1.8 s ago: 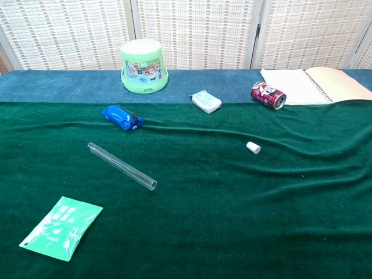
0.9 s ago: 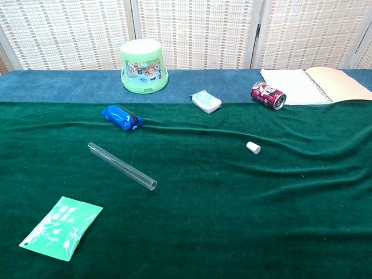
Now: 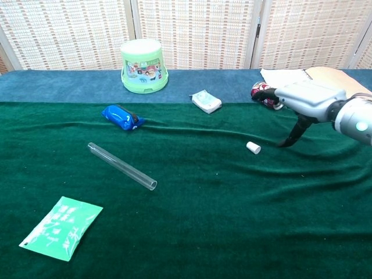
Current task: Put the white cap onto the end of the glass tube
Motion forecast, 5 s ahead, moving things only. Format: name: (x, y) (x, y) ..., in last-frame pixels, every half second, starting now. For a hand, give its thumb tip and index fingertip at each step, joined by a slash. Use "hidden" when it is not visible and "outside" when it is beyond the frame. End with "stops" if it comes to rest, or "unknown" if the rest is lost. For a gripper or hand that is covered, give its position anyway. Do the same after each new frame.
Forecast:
white cap: (253, 148) (253, 148) (247, 142) (243, 139) (242, 138) (243, 138) (243, 138) (243, 138) (243, 138) (256, 122) (305, 92)
right robot hand: (279, 145)/(252, 98) (261, 150)/(238, 105) (249, 141)/(226, 97) (244, 136)/(221, 93) (246, 128)/(222, 84) (259, 132)/(242, 100) (256, 140)/(247, 121) (247, 142)/(242, 130) (244, 142)/(241, 132) (258, 125)/(254, 115) (308, 95)/(303, 84)

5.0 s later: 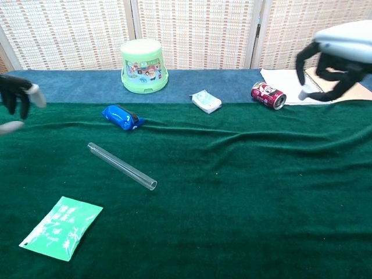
white cap: (305, 92) (349, 99) (351, 107) (353, 113) (354, 113) (340, 107) (290, 87) (232, 76) (195, 74) (183, 78) (176, 83)
clear glass tube: (122, 166) (122, 166) (122, 166) (121, 167) (119, 167) (121, 157) (132, 135) (139, 127) (150, 126) (155, 129) (155, 131)
left robot hand: (22, 124)/(42, 105) (85, 150)/(107, 134) (100, 161)/(117, 148) (110, 171)/(125, 160) (113, 173)/(124, 163) (120, 163)/(128, 153) (132, 143)/(138, 132) (135, 137)/(139, 128) (148, 136)/(151, 128) (152, 138)/(155, 130) (154, 139)/(156, 131)
right robot hand: (308, 95)/(303, 84) (353, 102)/(347, 90) (355, 110)/(349, 99) (357, 116)/(351, 105) (358, 116)/(352, 105) (345, 110)/(339, 98) (295, 90)/(288, 77) (239, 78)/(231, 65) (201, 77)/(193, 64) (189, 80)/(181, 67) (182, 85)/(174, 71)

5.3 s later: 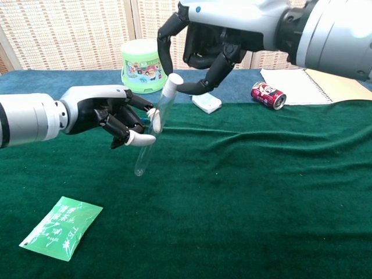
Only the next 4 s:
white cap: (172, 85) (171, 94) (168, 99) (164, 104) (152, 121) (151, 150) (155, 159) (161, 157) (162, 156)
clear glass tube: (155, 133) (146, 127) (140, 129) (137, 132) (117, 134) (114, 148) (120, 149) (126, 146) (126, 145)
left robot hand: (154, 139)/(157, 131) (151, 130)/(152, 121) (146, 132)/(147, 124) (142, 135)/(144, 127) (124, 138)/(126, 130) (120, 153)/(124, 144) (116, 156)/(125, 139) (70, 132)/(86, 102) (10, 104)/(26, 70)
right robot hand: (178, 88)/(170, 74) (177, 97)/(169, 84) (179, 96)/(161, 79) (182, 90)/(147, 65) (218, 58)/(180, 23) (296, 54)/(259, 20) (320, 61)/(284, 26) (341, 63)/(303, 27) outside

